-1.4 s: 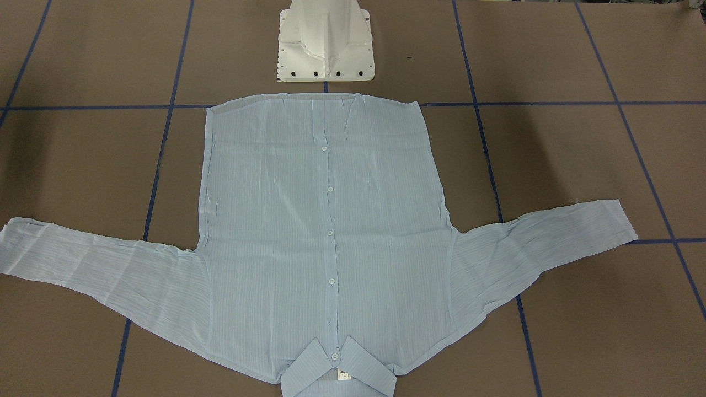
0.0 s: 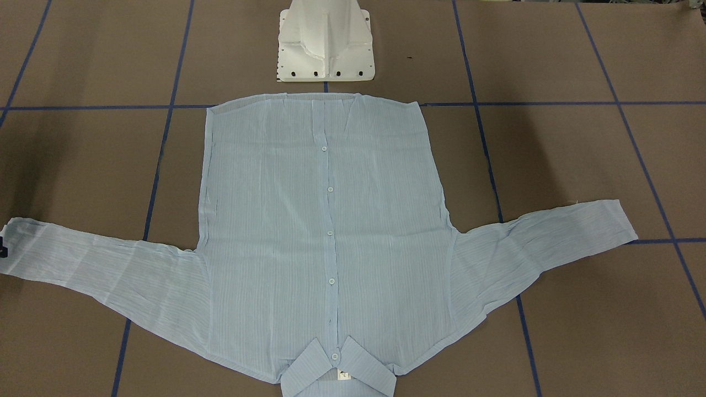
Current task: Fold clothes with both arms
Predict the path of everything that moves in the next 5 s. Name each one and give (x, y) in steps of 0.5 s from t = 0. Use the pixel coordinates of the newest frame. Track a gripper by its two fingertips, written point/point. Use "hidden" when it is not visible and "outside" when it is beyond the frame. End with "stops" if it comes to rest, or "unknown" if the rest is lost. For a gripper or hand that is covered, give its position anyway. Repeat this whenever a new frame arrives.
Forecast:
robot's right gripper: (6, 254)/outside (7, 257)/outside (3, 260)/outside (15, 264)/(15, 264) (23, 260)/(20, 261) (8, 262)/outside (4, 262)/outside (1, 264)/outside outside outside (6, 269)/(5, 269)

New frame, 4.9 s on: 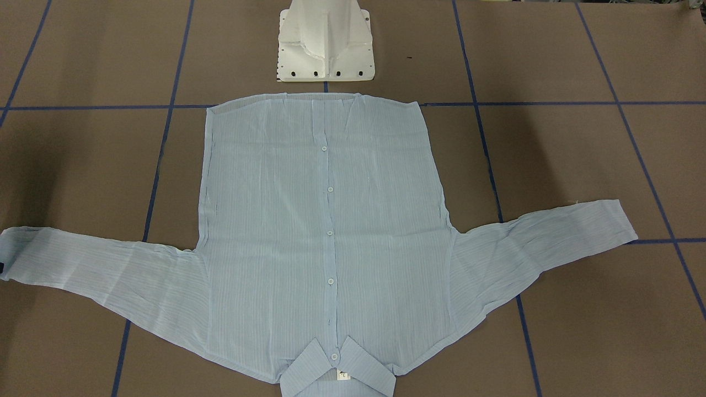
light blue button-up shirt: (320, 247) (331, 246) (338, 245) (343, 244) stops
robot's left gripper: outside outside outside outside outside outside/(671, 195) (678, 229)/(642, 223) (657, 236)/(623, 231) (649, 238)/(617, 233) (643, 239)/(613, 234) (639, 238)/(615, 235)
robot's right gripper: (2, 269)/(1, 270) (72, 256)/(71, 256) (218, 246)/(217, 246) (328, 258)/(327, 258) (366, 254)/(365, 254) (381, 252)/(356, 247) (318, 248)/(280, 240) (247, 239)/(212, 231) (234, 236)/(199, 228) stops

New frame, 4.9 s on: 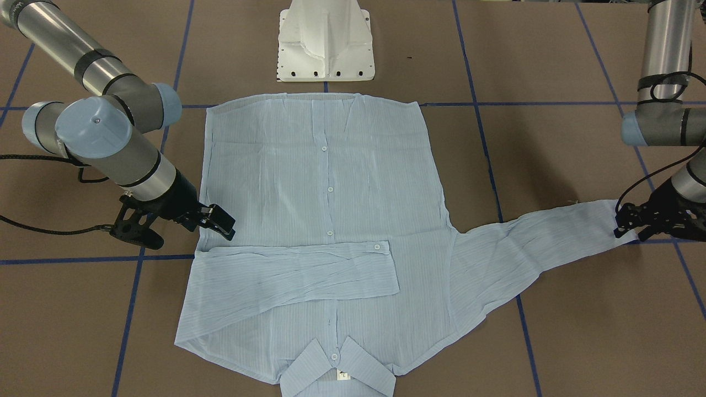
light blue button-up shirt: (346, 244) (345, 244) (344, 244) (336, 244) (328, 245) stops
robot's left gripper: (640, 238)/(615, 235) (628, 237)/(621, 237) (611, 238)/(611, 238) (488, 230)/(488, 230) (340, 221)/(340, 221) (292, 224)/(292, 224) (289, 219)/(262, 223) (315, 188)/(275, 189) (358, 189)/(321, 187) (364, 194)/(326, 191) (368, 196)/(330, 193)
robot's right gripper: (231, 236)/(197, 229) (230, 238)/(195, 230) (228, 237)/(194, 229) (192, 242)/(156, 236) (144, 244)/(107, 242) (138, 245)/(100, 242) (143, 241)/(105, 238) (192, 195)/(158, 190) (226, 126)/(197, 119) (223, 115)/(199, 106) (220, 116)/(199, 108)

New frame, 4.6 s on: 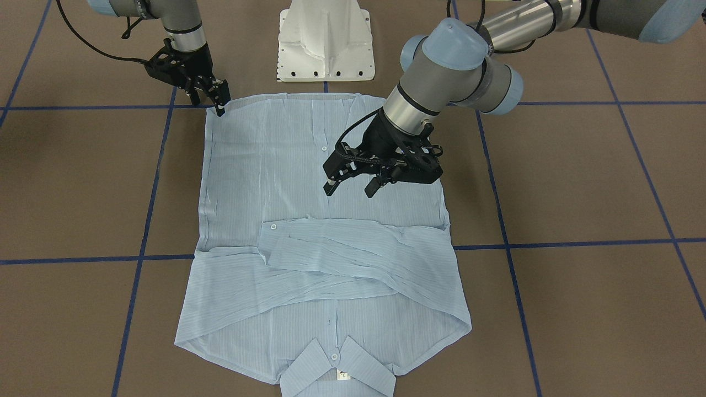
robot's left gripper: (366, 195)/(328, 193) (369, 196)/(332, 194) (374, 195)/(338, 193) (387, 183)/(352, 182) (409, 121)/(377, 122) (424, 102)/(394, 107) (423, 97)/(397, 103) (419, 100)/(401, 104) (419, 102)/(403, 106) (412, 106)/(412, 106) (409, 100)/(409, 100)
robot's right gripper: (221, 116)/(198, 106) (218, 116)/(202, 110) (213, 113)/(211, 113) (211, 112)/(210, 112) (214, 108)/(214, 108) (217, 106)/(217, 106) stops

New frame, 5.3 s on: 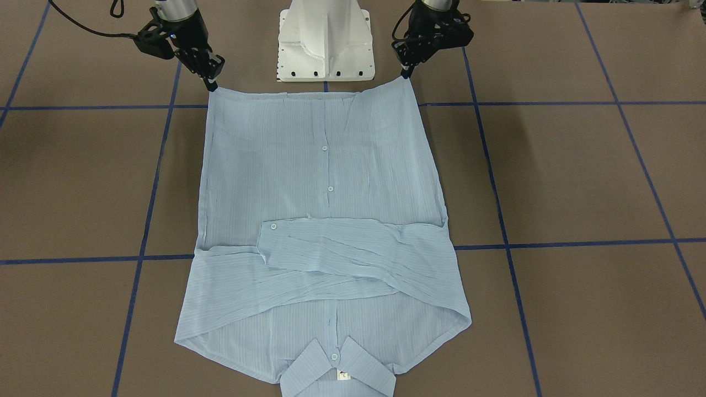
light blue button-up shirt: (323, 241) (321, 223) (320, 215) (319, 210) (319, 229) (320, 249) (321, 259) (322, 261) stops
robot's left gripper: (405, 79)/(404, 79) (407, 52)/(407, 52) (406, 35)/(406, 35) (401, 60)/(401, 60) (429, 100)/(428, 100) (437, 164)/(437, 164) (449, 242)/(448, 242) (461, 279)/(461, 279) (465, 295)/(465, 295) stops
robot's right gripper: (214, 91)/(214, 91) (207, 66)/(207, 66) (200, 50)/(200, 50) (180, 78)/(180, 78) (175, 126)/(175, 126) (167, 186)/(167, 186) (174, 247)/(174, 247) (170, 284)/(170, 284) (174, 301)/(174, 301) (178, 305)/(178, 305) (186, 304)/(179, 299)

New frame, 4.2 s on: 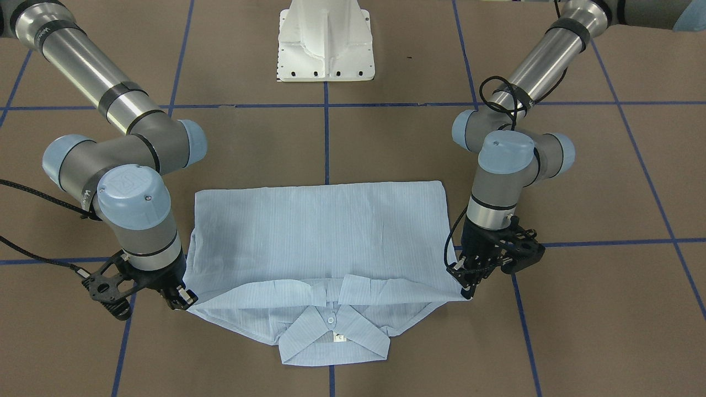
light blue button-up shirt: (323, 265) (323, 265) (322, 265) (322, 265) (322, 265) (322, 265) (322, 262) (316, 238) (302, 202) (291, 175) (282, 153)
robot's left gripper: (466, 296)/(466, 296) (467, 296)/(467, 297) (474, 295)/(456, 301) (476, 291)/(451, 298) (477, 291)/(452, 297) (477, 291)/(453, 297) (476, 291)/(452, 297) (474, 290)/(450, 297) (462, 273)/(437, 277) (436, 224)/(413, 225) (425, 178)/(404, 179)
robot's right gripper: (176, 304)/(176, 304) (180, 304)/(180, 304) (188, 297)/(171, 283) (206, 237)/(178, 217) (208, 221)/(187, 205) (210, 214)/(196, 204) (202, 192)/(202, 192) (223, 140)/(223, 140) (240, 63)/(240, 63) (252, 31)/(237, 24) (253, 68)/(226, 52)

